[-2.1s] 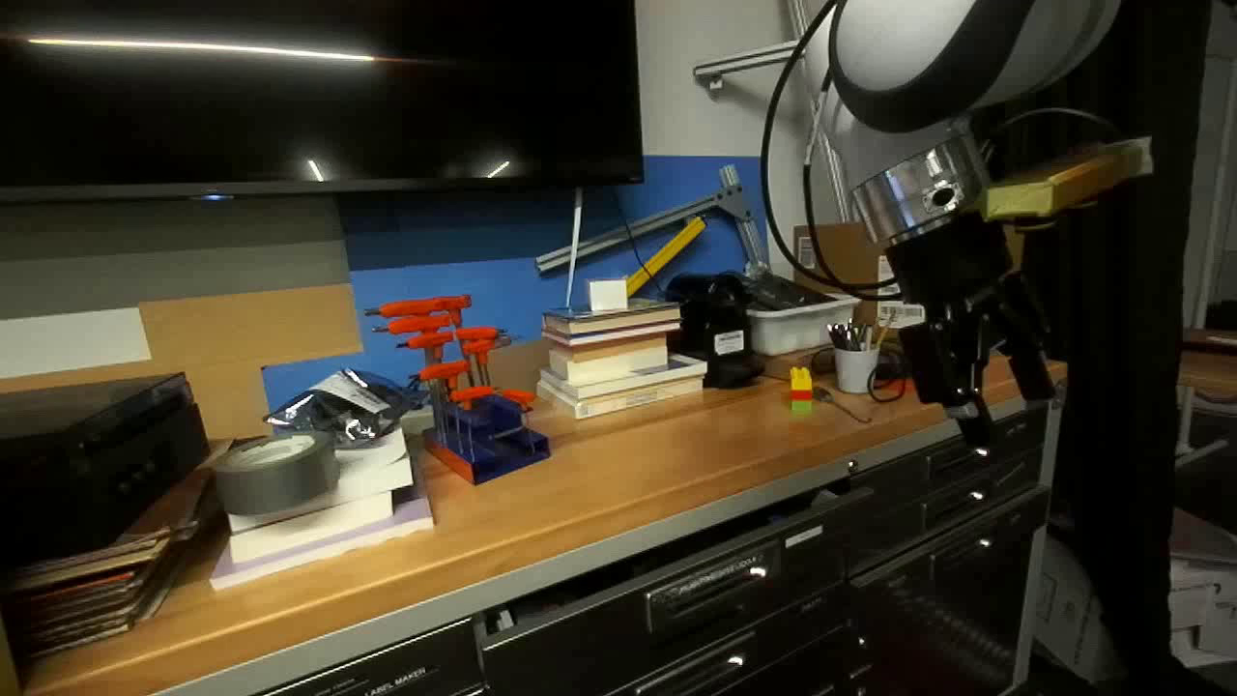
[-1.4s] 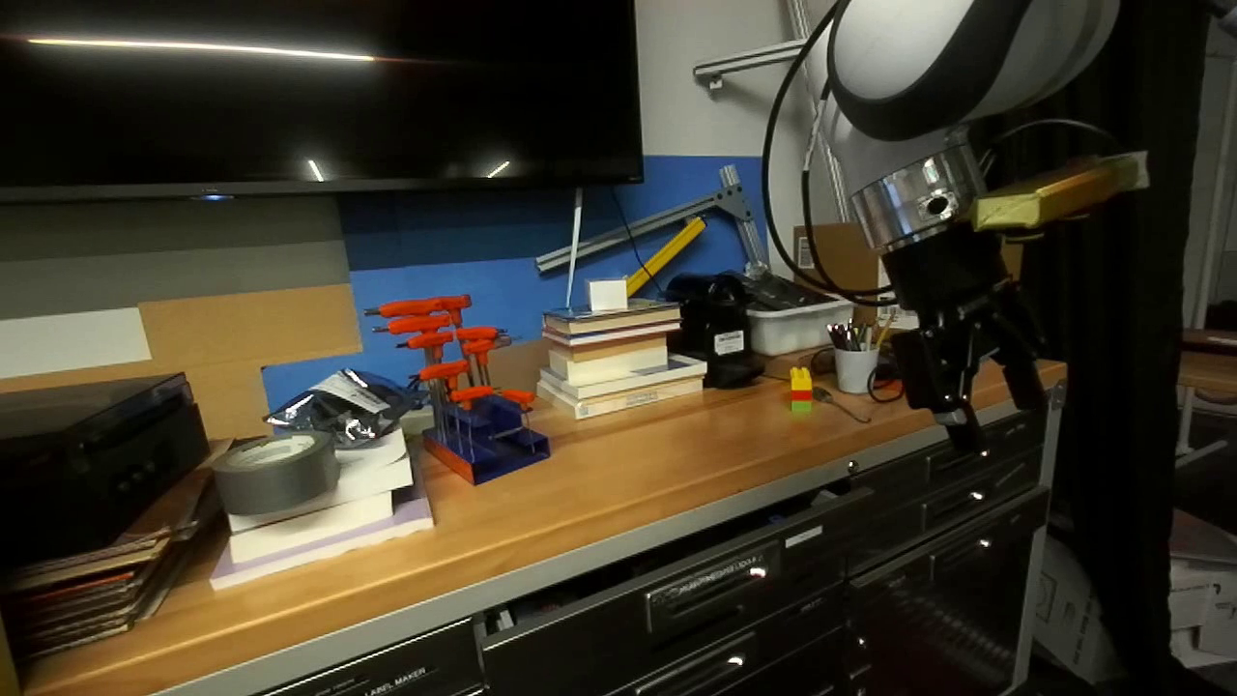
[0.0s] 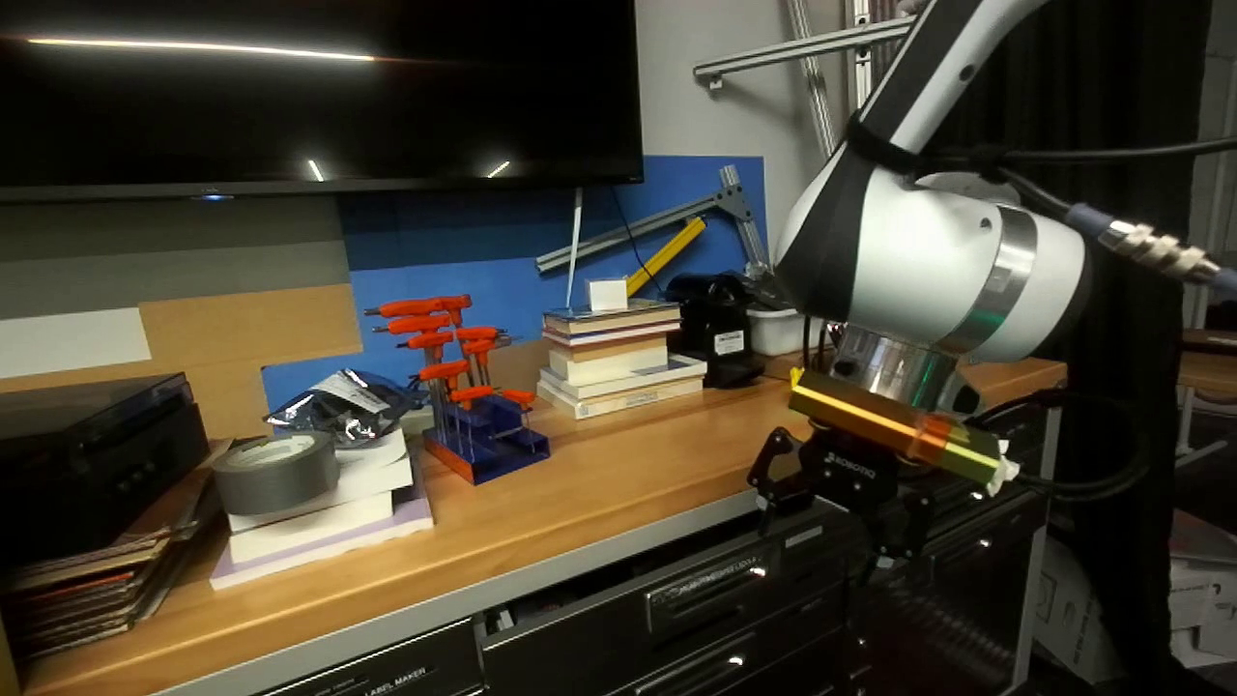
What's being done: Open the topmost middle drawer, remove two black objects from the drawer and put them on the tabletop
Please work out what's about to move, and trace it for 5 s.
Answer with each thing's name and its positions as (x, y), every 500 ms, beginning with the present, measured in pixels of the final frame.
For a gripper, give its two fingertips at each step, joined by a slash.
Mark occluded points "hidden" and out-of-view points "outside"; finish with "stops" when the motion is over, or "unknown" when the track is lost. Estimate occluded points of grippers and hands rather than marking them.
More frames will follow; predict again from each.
black metal drawer: (677, 605) (677, 605) (677, 605) (677, 605) (677, 605) (679, 606) (696, 613) (732, 622) (774, 625) (791, 627) (794, 628)
flat black plastic clip: hidden hidden hidden hidden hidden hidden hidden hidden (789, 613) (812, 635) (820, 642)
black rectangular block: hidden hidden hidden hidden hidden hidden hidden (698, 625) (741, 667) (763, 686) (769, 690)
gripper: (857, 581)/(766, 537) (783, 530)/(718, 474) (743, 524)/(686, 471) (744, 569)/(684, 521) (744, 595)/(685, 548) (749, 612)/(692, 565) (797, 653)/(732, 606) (922, 679)/(841, 628) (1068, 679)/(963, 644) (983, 602)/(889, 593) (880, 582)/(791, 581)

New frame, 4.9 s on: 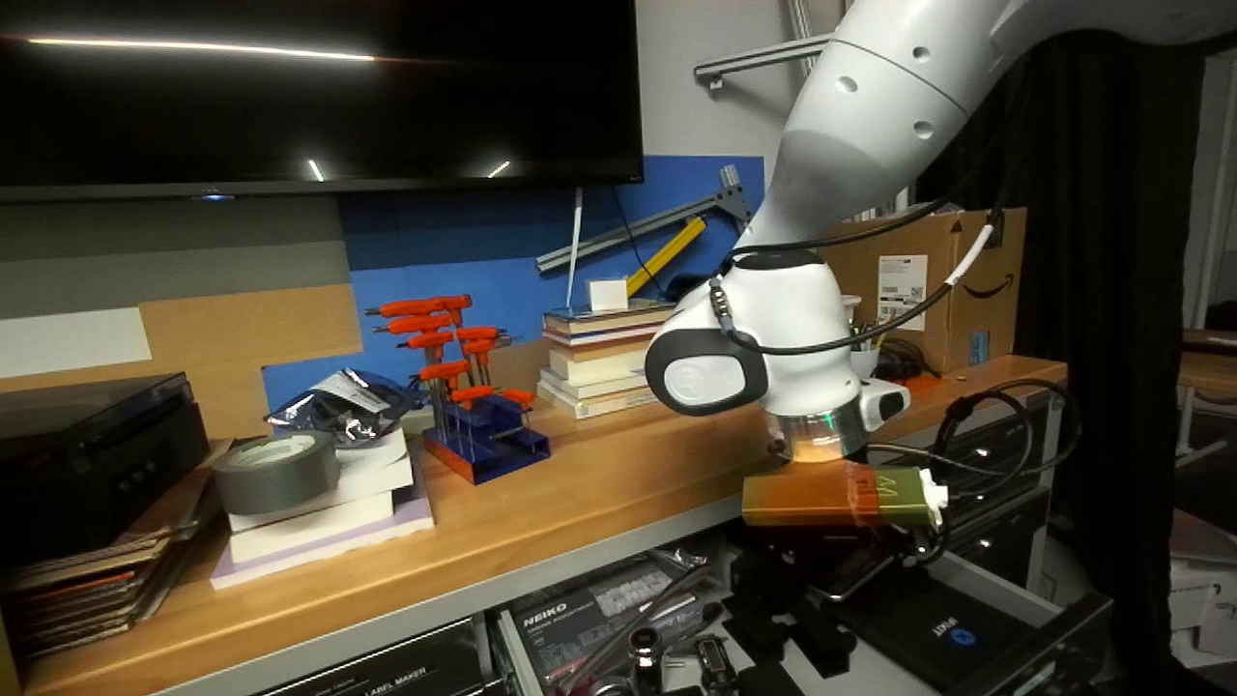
flat black plastic clip: (820, 642) (820, 642) (820, 642) (820, 642) (820, 642) (820, 642) (814, 646) (807, 633) (776, 583) (721, 480) (663, 436)
gripper: (900, 579)/(810, 577) (852, 599)/(767, 604) (853, 630)/(777, 646) (855, 632)/(785, 651) (862, 628)/(794, 648) (859, 635)/(791, 654) (842, 651)/(798, 662) (838, 640)/(794, 650) (818, 569)/(771, 578) (757, 477)/(710, 483) (694, 442)/(649, 446)

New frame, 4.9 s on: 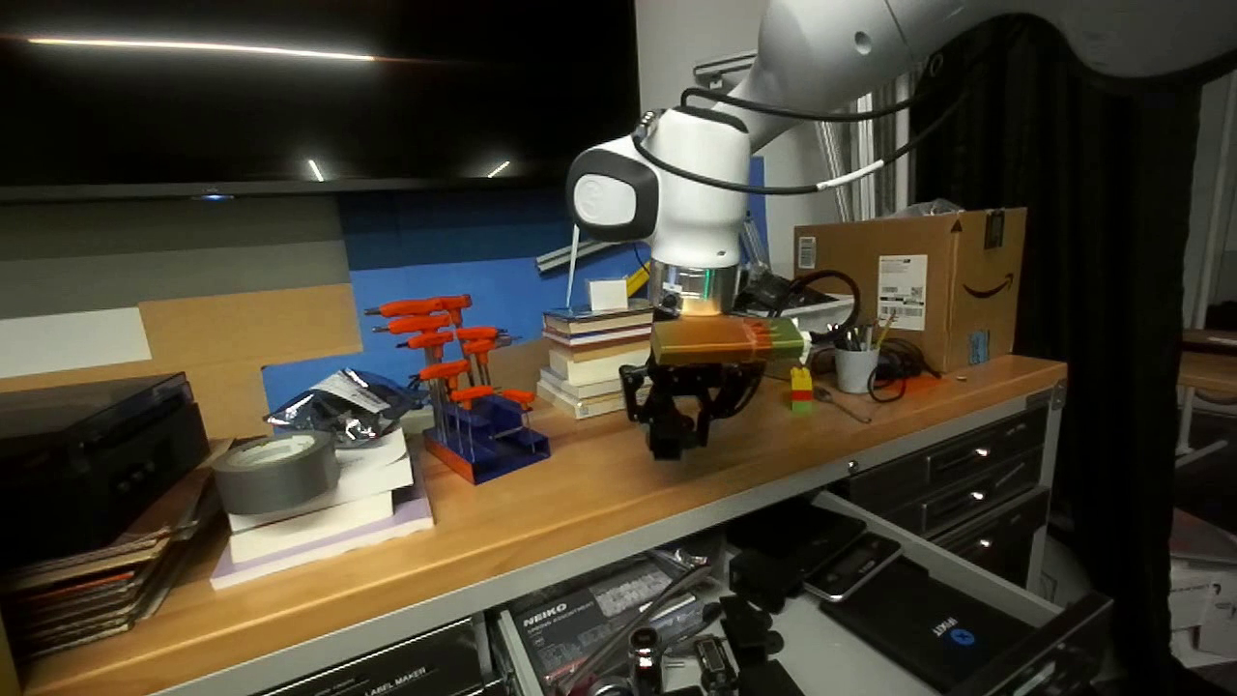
flat black plastic clip: (669, 433) (628, 453) stops
gripper: (701, 443)/(657, 447) (659, 462)/(617, 464) (657, 470)/(615, 472) (668, 468)/(606, 470) (664, 434)/(603, 433) (701, 398)/(639, 402) (779, 468)/(711, 480) (818, 506)/(744, 519) (806, 563)/(731, 572) (806, 610)/(730, 618) (829, 667)/(748, 679)

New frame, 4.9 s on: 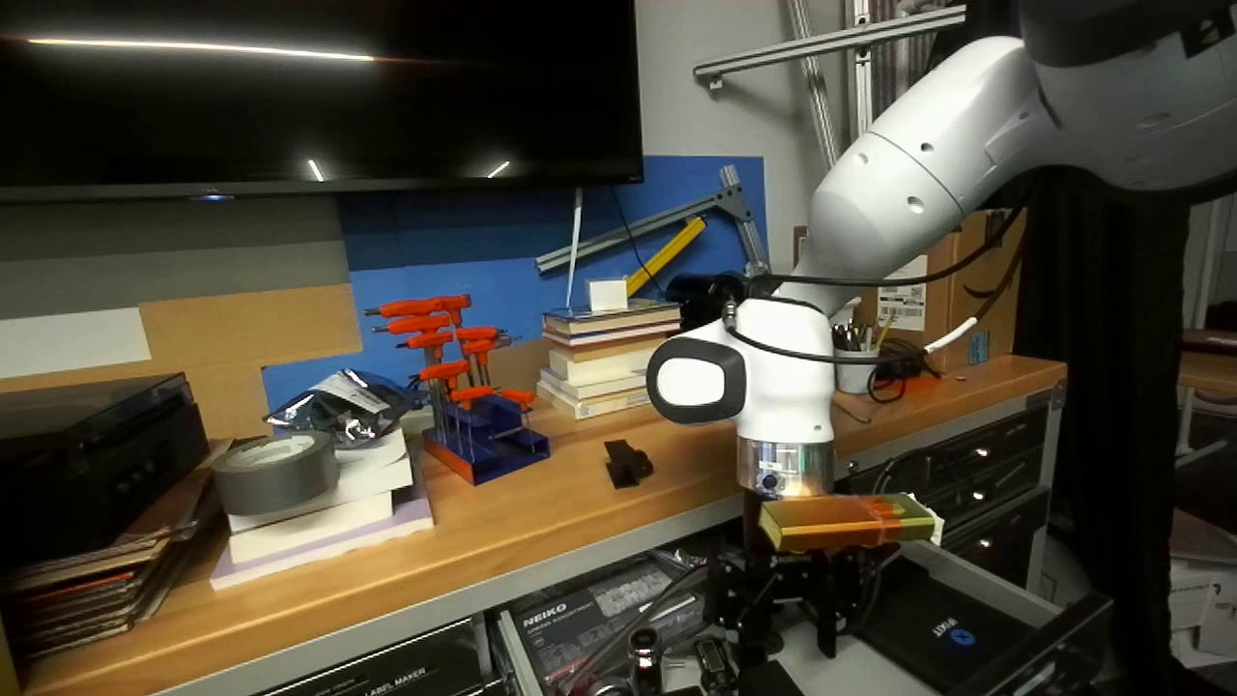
black rectangular block: (769, 690) hidden hidden hidden hidden (739, 567) (725, 480) (726, 452) (732, 430) stops
gripper: (824, 651)/(744, 663) outside outside outside (781, 686)/(737, 688) (760, 559)/(720, 561) (732, 458)/(695, 461) (723, 426)/(689, 428) (754, 435)/(722, 438) (761, 430)/(730, 432) (774, 432)/(716, 436)

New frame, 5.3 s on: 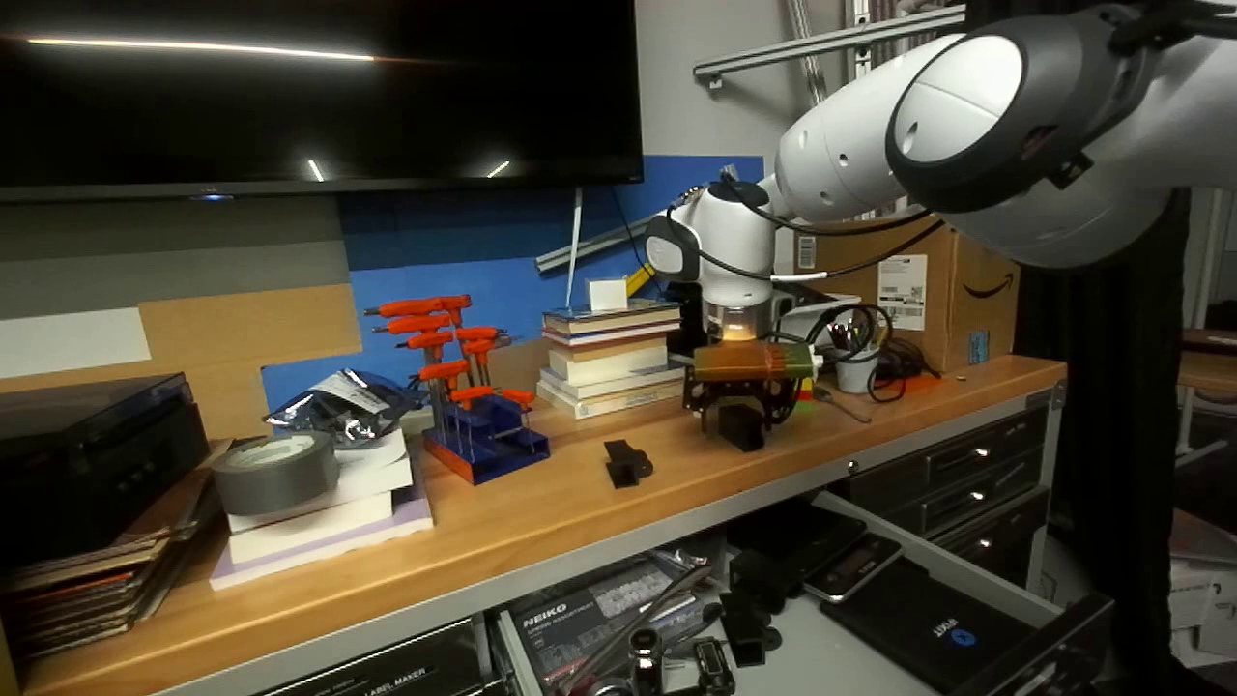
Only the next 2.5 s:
gripper: (769, 428)/(710, 430) (790, 437)/(728, 445) (853, 466)/(785, 485) (870, 423)/(800, 440) (904, 392)/(834, 402) (972, 393)/(895, 408)

